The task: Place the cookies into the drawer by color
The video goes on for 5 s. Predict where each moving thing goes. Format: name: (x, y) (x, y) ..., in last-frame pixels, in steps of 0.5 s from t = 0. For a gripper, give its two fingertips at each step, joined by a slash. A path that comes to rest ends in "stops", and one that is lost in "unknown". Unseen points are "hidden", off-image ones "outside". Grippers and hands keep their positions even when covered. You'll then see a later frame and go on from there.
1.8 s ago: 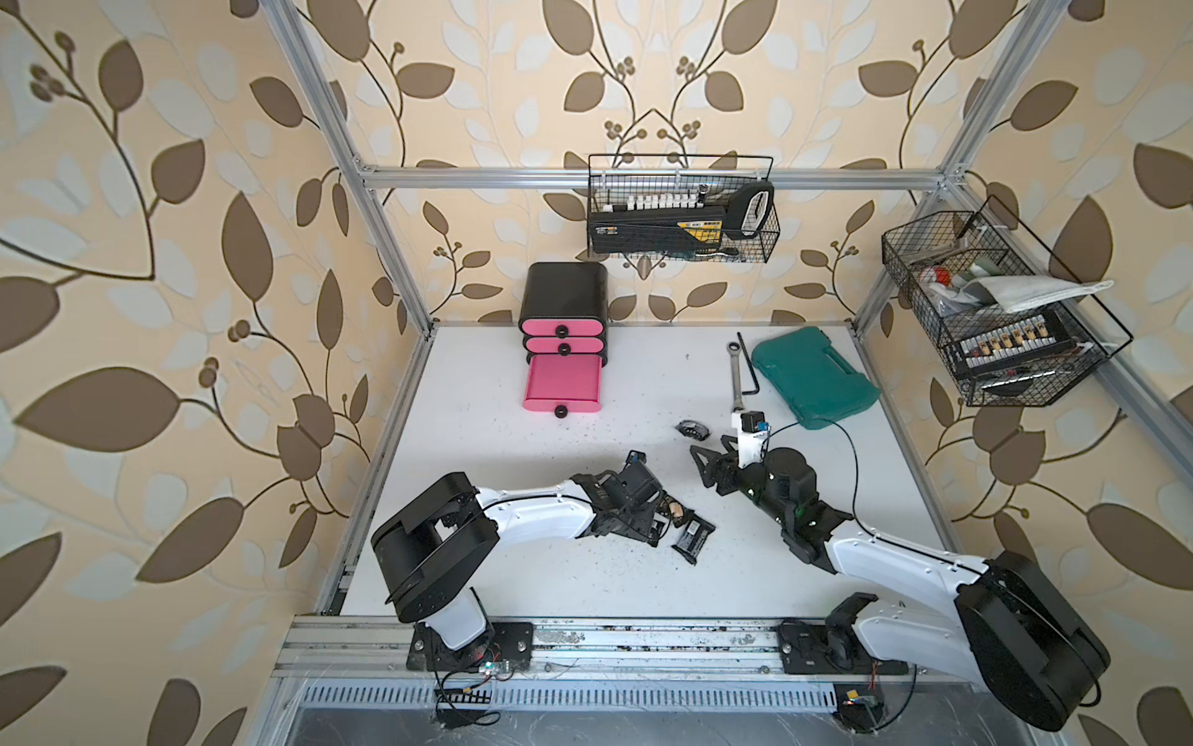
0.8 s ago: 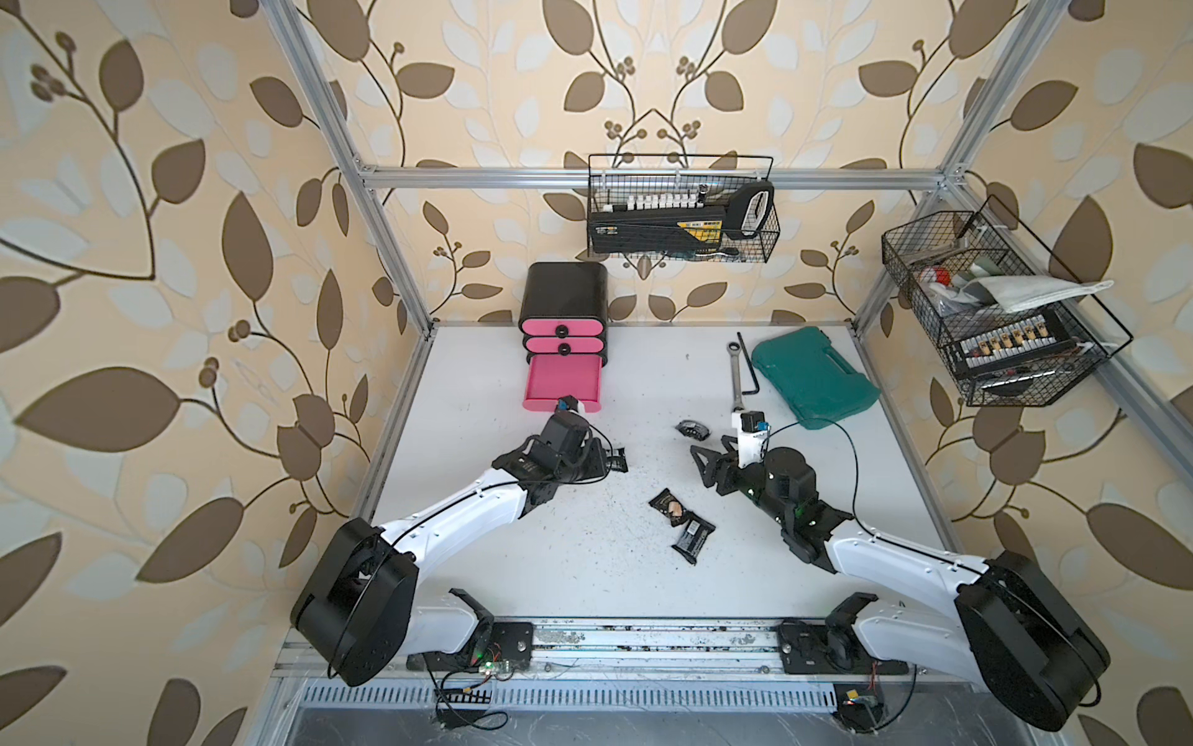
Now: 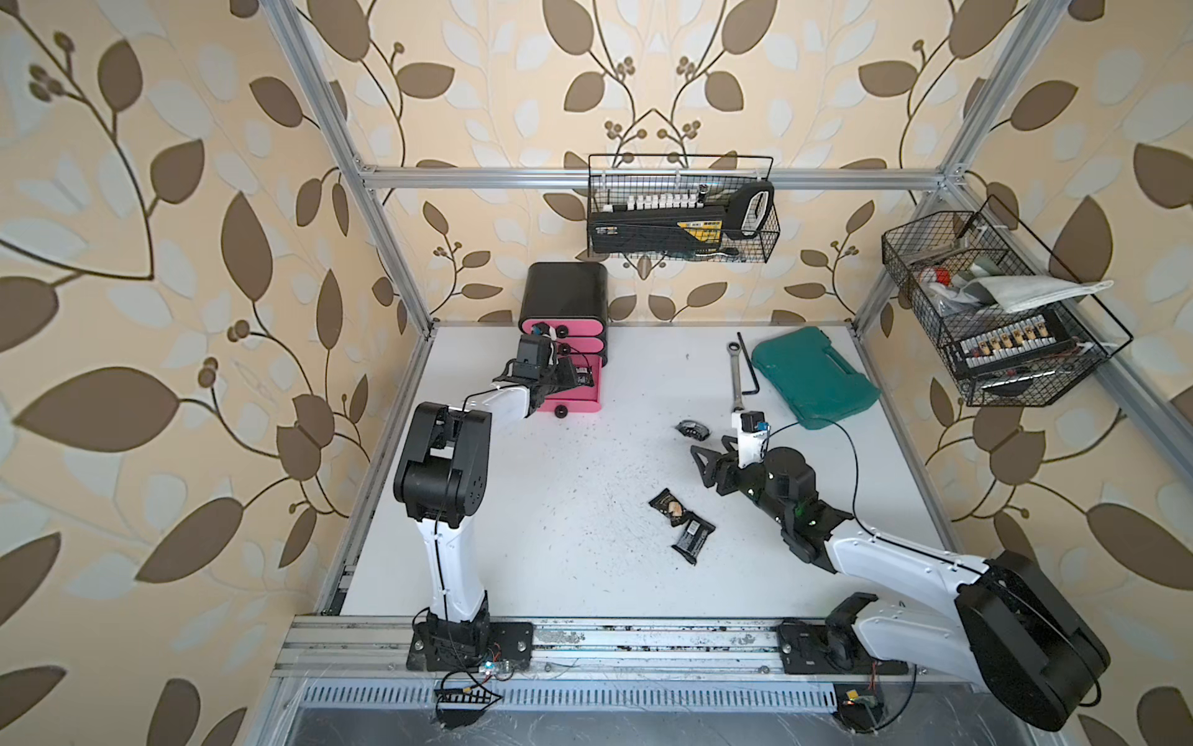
black cookie packet: (693, 429) (693, 429) (693, 429) (693, 429) (693, 429) (693, 430) (690, 432) (656, 420) (588, 394) (564, 392) (548, 392)
robot's left gripper: (571, 371)/(575, 370) (572, 380)/(583, 378) (565, 367)/(583, 365) (659, 395)/(676, 396) (657, 421)/(687, 413) (676, 429)/(699, 412) (686, 425)/(688, 424) (663, 413)/(664, 412) (573, 389)/(574, 388) (542, 382)/(543, 382) (539, 383)/(540, 383)
robot's right gripper: (692, 449)/(721, 441) (692, 449)/(721, 440) (692, 448)/(722, 440) (718, 432)/(751, 432) (720, 434)/(753, 435) stops

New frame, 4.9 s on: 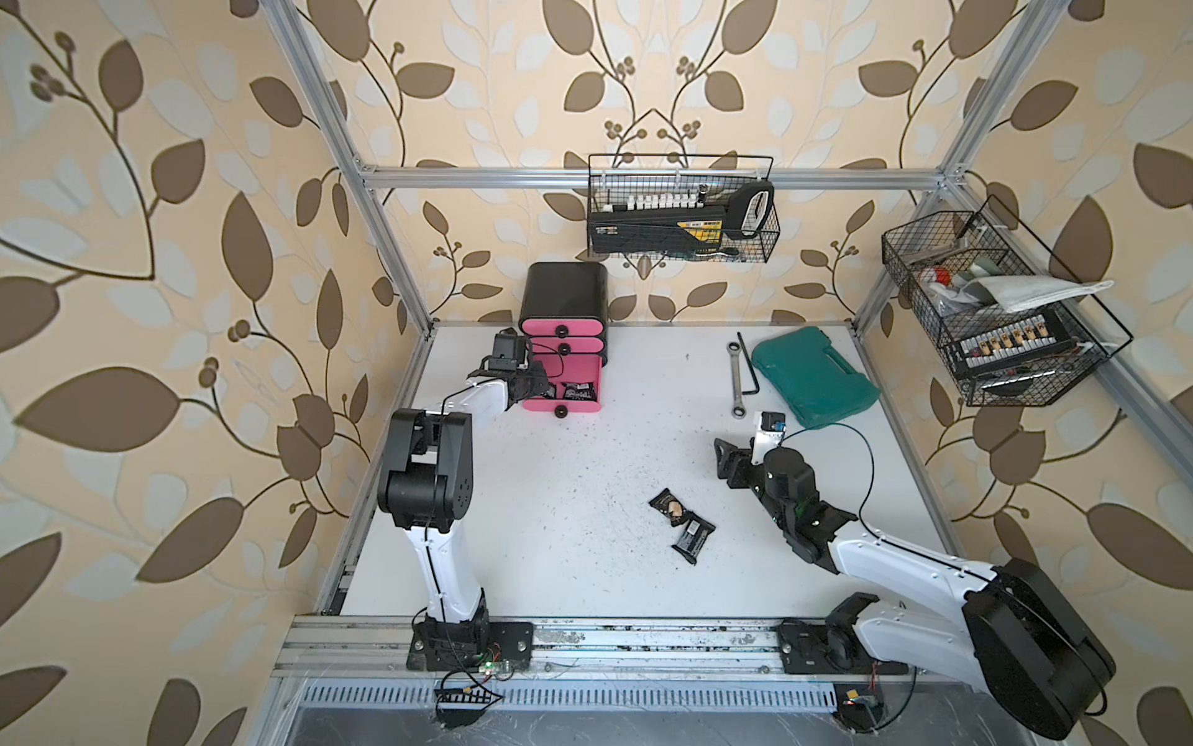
black cookie packet with gold picture: (671, 507) (671, 507) (671, 507) (671, 507) (671, 507) (672, 508) (673, 511) (660, 488) (624, 435) (577, 385) (571, 377)
robot's left gripper: (536, 381)/(537, 380) (533, 389)/(554, 381) (531, 372)/(564, 365) (637, 447)/(667, 459) (656, 489)/(675, 498) (660, 493)/(683, 504) (671, 502)/(679, 506) (670, 502)/(671, 502) (607, 419)/(608, 419) (566, 373)/(567, 373) (569, 360)/(570, 360)

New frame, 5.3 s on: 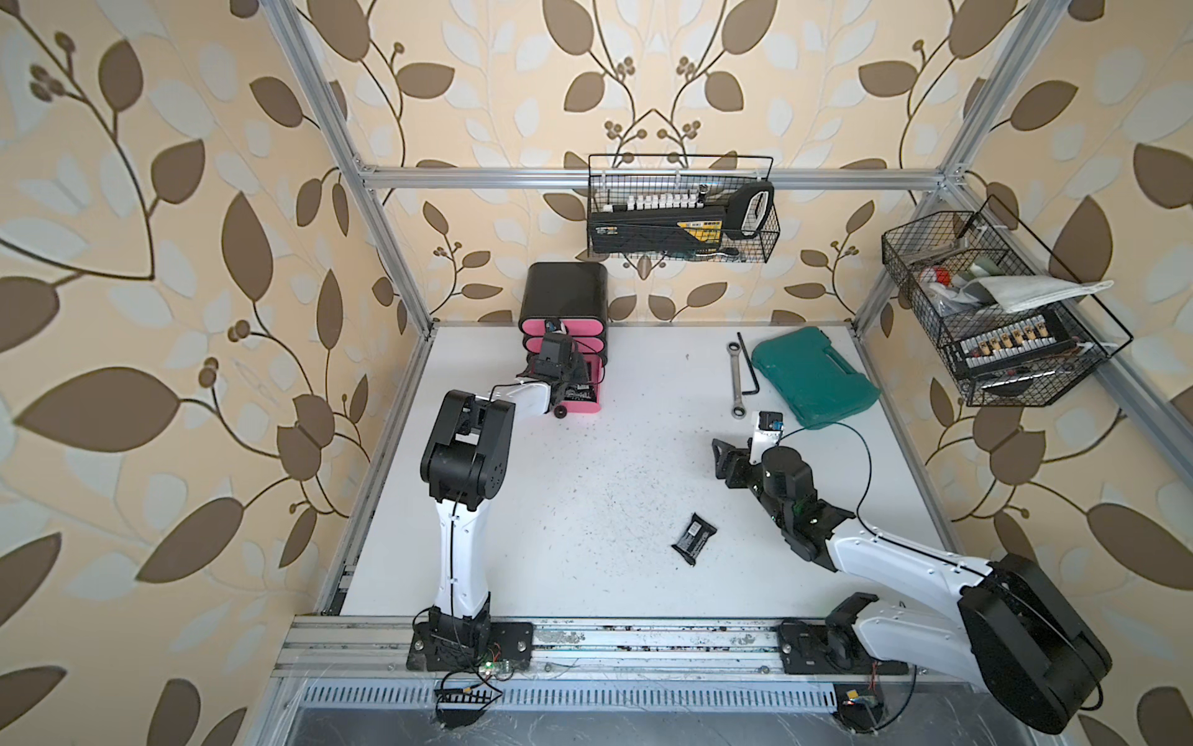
black cookie packet: (693, 537) (693, 537) (693, 537) (693, 537) (693, 537) (683, 548) (673, 556) (653, 537) (620, 447) (583, 388) (550, 368)
robot's left gripper: (571, 363)/(578, 361) (565, 369)/(584, 366) (626, 398)/(645, 402) (579, 459)/(615, 469) (549, 483)/(595, 496) (544, 489)/(590, 504) (542, 488)/(587, 502) (538, 484)/(584, 497) (505, 473)/(556, 484) (488, 470)/(541, 476) (480, 471)/(535, 474)
robot's right gripper: (714, 442)/(747, 442) (714, 442)/(747, 442) (711, 440)/(745, 439) (712, 458)/(737, 464) (700, 512)/(726, 519) (671, 534)/(695, 534) (682, 560)/(695, 560) (672, 550)/(674, 550) (635, 444)/(636, 444) (594, 386)/(596, 386) (557, 365)/(559, 365)

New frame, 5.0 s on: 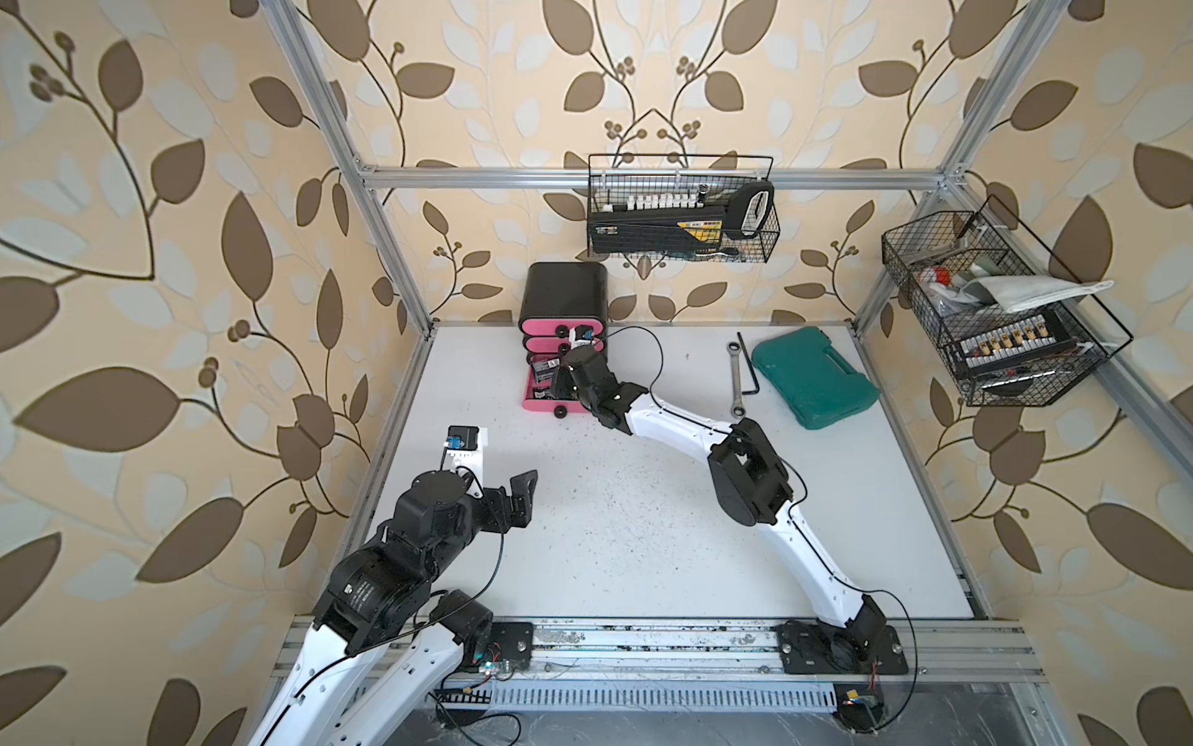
black cookie packet: hidden hidden hidden (578, 392) (578, 392) (578, 391) (578, 389) (579, 387) (581, 380) (578, 365) (578, 360)
black cookie packet: (548, 392) (548, 392) (548, 392) (548, 392) (548, 392) (548, 392) (548, 392) (549, 391) (551, 383) (550, 367) (550, 362)
pink drawer with black knob: (563, 384) (563, 384) (563, 384) (563, 384) (563, 384) (563, 384) (563, 382) (563, 380) (565, 374) (565, 358) (565, 351)
robot's right gripper: (559, 366)/(561, 366) (554, 367)/(556, 367) (557, 380)/(572, 379) (568, 373)/(581, 377) (566, 418)/(578, 428) (557, 411)/(567, 422) (555, 403)/(564, 414) (557, 404)/(562, 411) (561, 390)/(567, 398) (558, 375)/(563, 382) (564, 366)/(574, 377)

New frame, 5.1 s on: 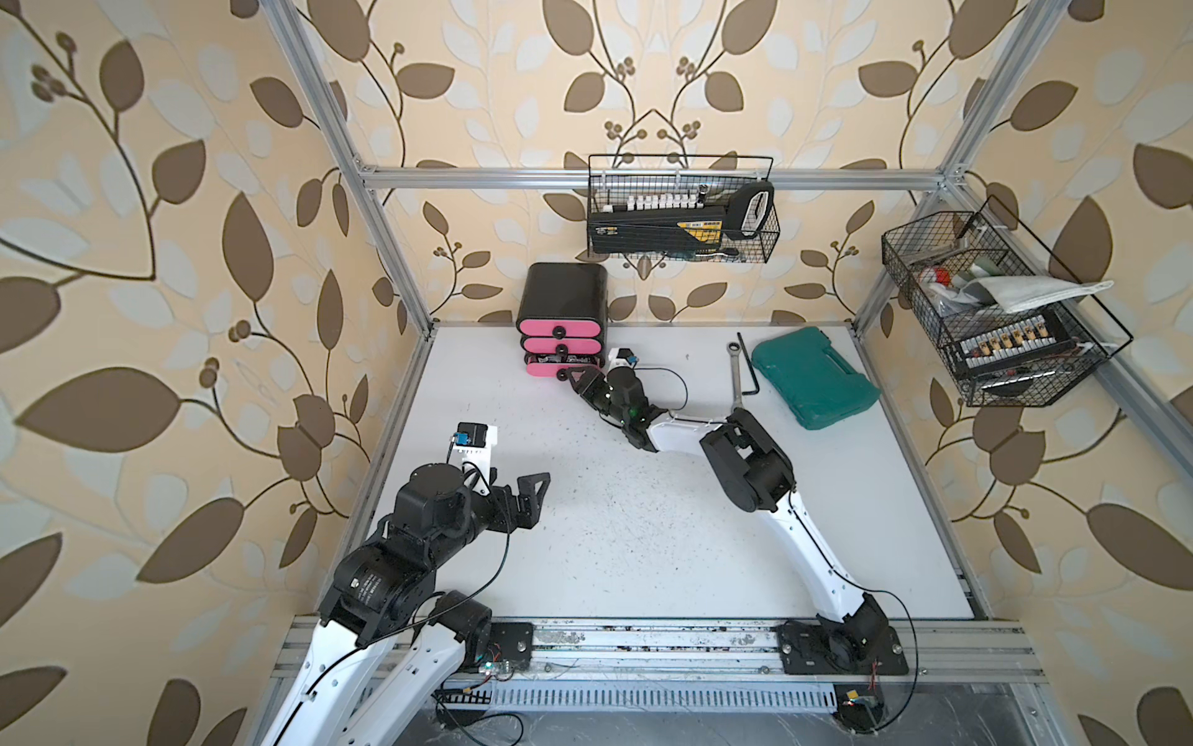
robot's left gripper: (498, 472)/(548, 476) (497, 471)/(547, 476) (497, 471)/(547, 476) (496, 471)/(546, 475) (496, 471)/(546, 475) (496, 471)/(546, 475) (500, 462)/(549, 461) (493, 436)/(545, 439) (448, 442)/(497, 437) stops
robot's right gripper: (569, 367)/(579, 378) (576, 363)/(577, 364) (571, 366)/(572, 367) (570, 360)/(571, 362) (575, 361)/(576, 362) (581, 373)/(582, 374) (645, 374)/(652, 377) (741, 415)/(765, 422) (794, 438)/(844, 451) (780, 427)/(828, 432) (774, 425)/(822, 428)

